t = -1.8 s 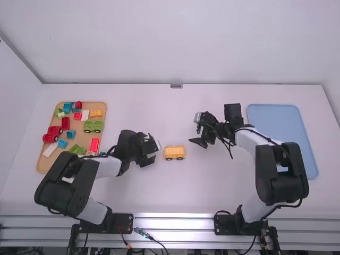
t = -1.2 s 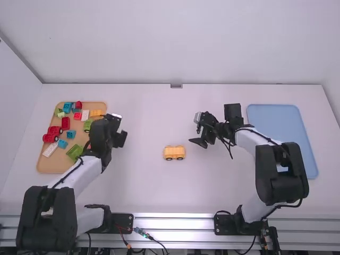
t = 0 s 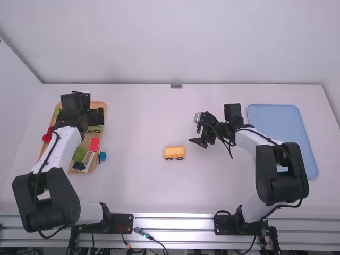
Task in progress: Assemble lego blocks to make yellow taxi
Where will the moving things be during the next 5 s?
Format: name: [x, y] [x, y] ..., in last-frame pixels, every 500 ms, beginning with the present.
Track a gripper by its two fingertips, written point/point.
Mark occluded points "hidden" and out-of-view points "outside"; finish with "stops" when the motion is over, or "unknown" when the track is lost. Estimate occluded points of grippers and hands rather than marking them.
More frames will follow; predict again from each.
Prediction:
green wheeled car base: [93, 126] [93, 126] [93, 126] [93, 126] [93, 128] [92, 131] stops
robot's left gripper: [77, 115]/[101, 114] [80, 101]/[101, 105] [80, 92]/[97, 104] [84, 97]/[96, 112] [83, 104]/[96, 118] [87, 106]/[99, 120] [89, 105]/[101, 119] [93, 108]/[102, 121] [93, 106]/[100, 119] [91, 108]/[97, 118] [91, 111]/[95, 118]
robot's right gripper: [189, 139]/[195, 120] [189, 139]/[195, 120] [189, 139]/[195, 120] [189, 140]/[195, 121] [189, 139]/[195, 120] [189, 139]/[195, 121] [188, 139]/[195, 121] [182, 142]/[188, 124] stops

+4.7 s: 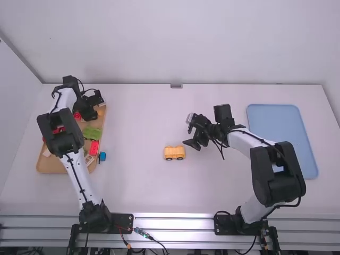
yellow curved brick: [96, 113] [97, 113] [97, 113] [99, 112] [101, 110] [103, 108] [112, 107] [127, 114] [133, 116] [135, 116] [137, 117]
robot's left gripper: [91, 109]/[96, 118] [91, 111]/[95, 118] [93, 114]/[96, 119] [93, 115]/[95, 119] [93, 116]/[95, 120] [94, 110]/[96, 113] [108, 107]/[109, 111] [124, 99]/[124, 116] [117, 93]/[120, 110] [116, 90]/[127, 103] [122, 86]/[134, 99]

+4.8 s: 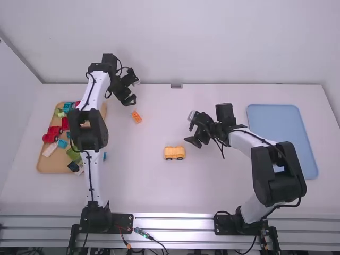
robot's left gripper: [125, 91]/[135, 104] [128, 85]/[141, 98] [121, 94]/[136, 108] [135, 104]/[149, 116] [121, 93]/[139, 88] [120, 113]/[138, 103] [125, 123]/[141, 114] [134, 122]/[148, 114] [130, 119]/[145, 111] [132, 123]/[144, 117] [135, 122]/[142, 118]
robot's right gripper: [185, 139]/[192, 120] [186, 138]/[194, 120] [189, 136]/[198, 118] [189, 136]/[197, 119] [189, 137]/[197, 120] [191, 136]/[200, 119] [192, 135]/[202, 119] stops

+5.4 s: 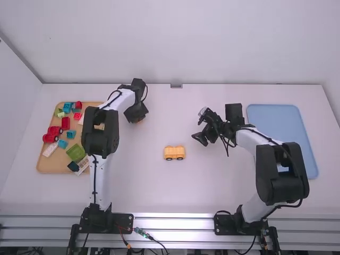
yellow curved brick: [138, 117] [135, 116] [145, 117] [161, 130] [166, 131] [170, 129] [174, 126] [174, 125] [174, 124] [174, 124] [186, 130]
robot's left gripper: [137, 121]/[139, 119] [132, 121]/[136, 120] [146, 115]/[152, 114] [161, 136]/[165, 137] [169, 136]/[171, 138] [174, 134]/[175, 137] [176, 129]/[177, 133] [175, 128]/[177, 131] [176, 127]/[177, 130] [175, 124]/[178, 133] [162, 127]/[171, 134]
robot's right gripper: [192, 136]/[203, 120] [192, 133]/[203, 118] [193, 129]/[204, 113] [188, 131]/[193, 110] [182, 134]/[181, 115] [182, 131]/[180, 117] [177, 127]/[177, 117] [175, 125]/[175, 119] [174, 124]/[174, 122] [174, 125]/[174, 121] [183, 117]/[184, 116]

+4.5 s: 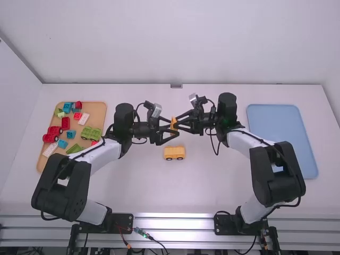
yellow curved brick: [174, 124] [186, 130] [198, 135] [208, 149] [210, 154] [209, 152] [210, 152] [210, 153] [210, 154] hidden [210, 151]
robot's left gripper: [175, 124]/[178, 133] [162, 127]/[171, 134] [145, 122]/[160, 129] [139, 120]/[156, 127] stops
robot's right gripper: [174, 125]/[174, 121] [183, 117]/[184, 116] [196, 128]/[200, 128] [207, 142]/[212, 142] [207, 150]/[212, 150] [205, 147]/[212, 147] [204, 148]/[215, 148] [207, 148]/[216, 149] [203, 152]/[214, 153] [207, 154]/[218, 155] [208, 151]/[210, 151]

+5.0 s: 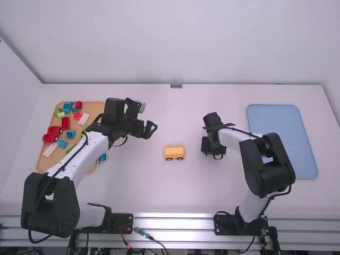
robot's left gripper: [139, 121]/[157, 127] [139, 121]/[157, 127] [139, 121]/[157, 126] [139, 121]/[157, 126] [135, 122]/[153, 126] [144, 118]/[158, 131] [158, 134]/[164, 155] [167, 141]/[169, 160] [170, 140]/[171, 161] [171, 141]/[173, 160] [174, 140]/[175, 159]
robot's right gripper: [208, 151]/[210, 151] [207, 148]/[210, 152] [205, 139]/[206, 155] [206, 141]/[211, 160] [207, 122]/[224, 134] [197, 128]/[217, 124] [201, 134]/[218, 121] [205, 147]/[216, 129] [205, 154]/[212, 136] [207, 153]/[208, 134] [207, 153]/[207, 133]

